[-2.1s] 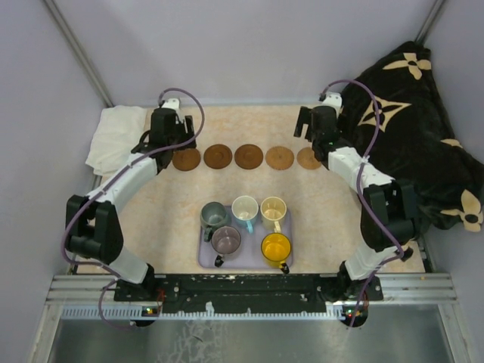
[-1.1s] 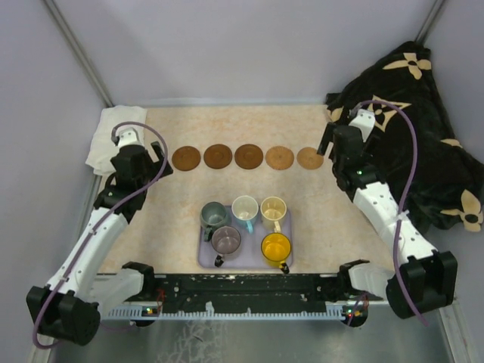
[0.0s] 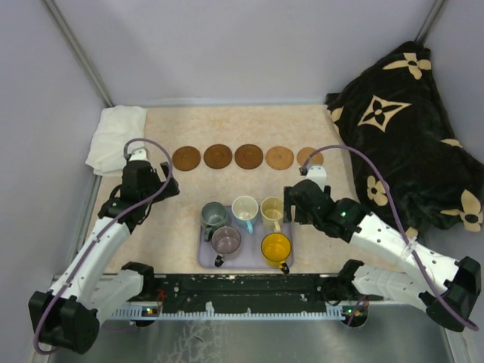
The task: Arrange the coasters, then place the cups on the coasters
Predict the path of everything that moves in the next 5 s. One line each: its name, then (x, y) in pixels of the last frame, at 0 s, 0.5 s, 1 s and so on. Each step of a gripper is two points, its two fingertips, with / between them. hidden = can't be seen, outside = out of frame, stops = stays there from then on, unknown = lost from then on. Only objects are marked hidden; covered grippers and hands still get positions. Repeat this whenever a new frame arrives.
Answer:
cream mug: (273, 213) (273, 213) (273, 213) hidden hidden (273, 213) hidden hidden hidden (314, 142) (314, 143)
robot's right gripper: (286, 211)/(310, 210) (274, 219)/(296, 217) (269, 224)/(286, 221) (269, 226)/(284, 223) (271, 226)/(279, 225) (276, 224)/(278, 223) (283, 208)/(286, 207) (305, 171)/(308, 171) (315, 156)/(317, 155) (311, 150)/(314, 150) (311, 151)/(314, 151)

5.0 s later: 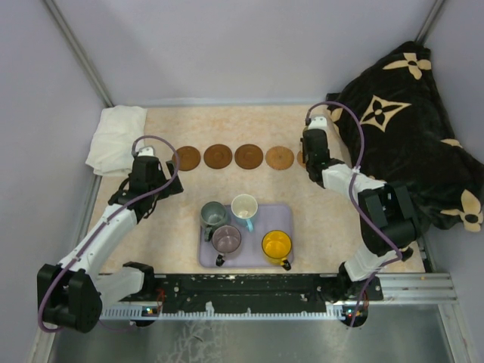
robot's right gripper: (311, 151)/(314, 151) (311, 155)/(314, 155) (311, 159)/(314, 158) (312, 160)/(314, 160) (310, 159)/(316, 159) (304, 157)/(325, 159) (305, 154)/(329, 157) (288, 204)/(311, 203) (285, 243)/(302, 237) (278, 259)/(293, 252) (277, 267)/(292, 259)

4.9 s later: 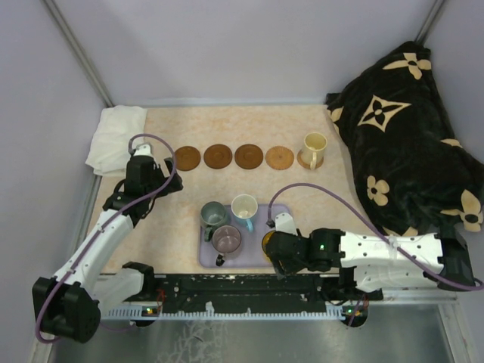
yellow glass mug with black handle: (277, 247) (277, 247) (277, 247) (280, 242) (280, 224) (286, 183) (281, 160) hidden hidden hidden hidden
robot's right gripper: (276, 268)/(292, 260) (278, 265)/(291, 260) (278, 265)/(288, 261) (283, 262)/(286, 261) (285, 243)/(288, 242) (288, 196)/(291, 196) (281, 166)/(284, 166) (277, 149)/(280, 149) (280, 156)/(283, 156) (281, 159)/(283, 159) (281, 162)/(284, 162)

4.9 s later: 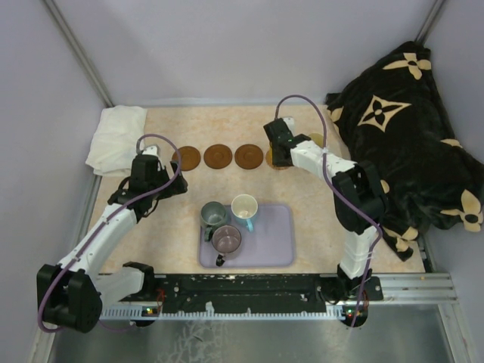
robot's left gripper: (162, 189)/(186, 183) (162, 189)/(186, 183) (162, 189)/(186, 183) (162, 189)/(186, 183) (162, 189)/(186, 183) (162, 189)/(186, 183) (162, 189)/(186, 183) (175, 188)/(199, 186) (177, 191)/(201, 188) stops
robot's right gripper: (281, 163)/(284, 163) (281, 163)/(284, 163) (280, 162)/(283, 162) (280, 164)/(283, 164) (277, 164)/(284, 164) (271, 165)/(288, 165) (270, 157)/(291, 157) (271, 175)/(292, 174) (252, 203)/(265, 200) (245, 220)/(260, 215) (243, 227)/(256, 222)

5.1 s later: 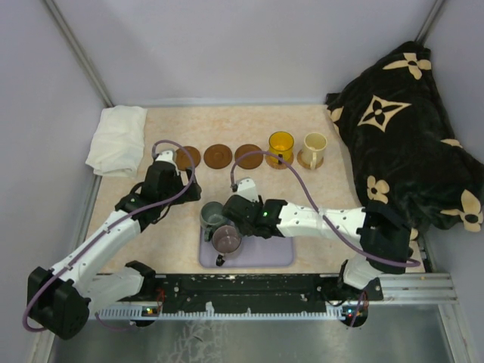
robot's right gripper: (242, 227)/(255, 222) (248, 226)/(251, 225) (252, 220)/(255, 220) (246, 189)/(249, 188) (246, 160)/(249, 160) (246, 156)/(249, 156) (246, 159)/(249, 158) (247, 161)/(249, 160) (246, 160)/(250, 160) (242, 161)/(253, 160) (241, 163)/(257, 162)

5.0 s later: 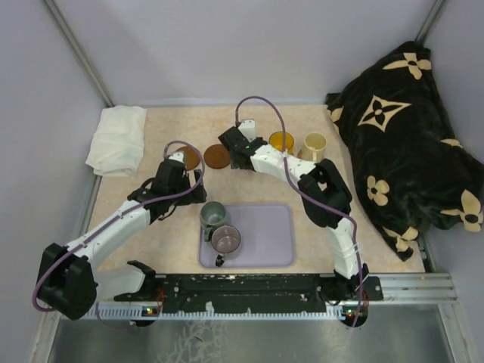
robot's left gripper: (182, 196)/(206, 194) (181, 196)/(205, 194) (176, 188)/(200, 184) (176, 200)/(200, 194) (184, 222)/(206, 219) (192, 227)/(210, 226) (196, 230)/(212, 231) (203, 232)/(213, 233) (208, 233)/(213, 233) (207, 232)/(212, 232) (210, 212)/(215, 212)
robot's right gripper: (241, 163)/(257, 162) (239, 159)/(261, 158) (251, 152)/(280, 152) (275, 148)/(304, 153) (273, 154)/(301, 158) (273, 157)/(299, 160) (274, 160)/(297, 164) stops

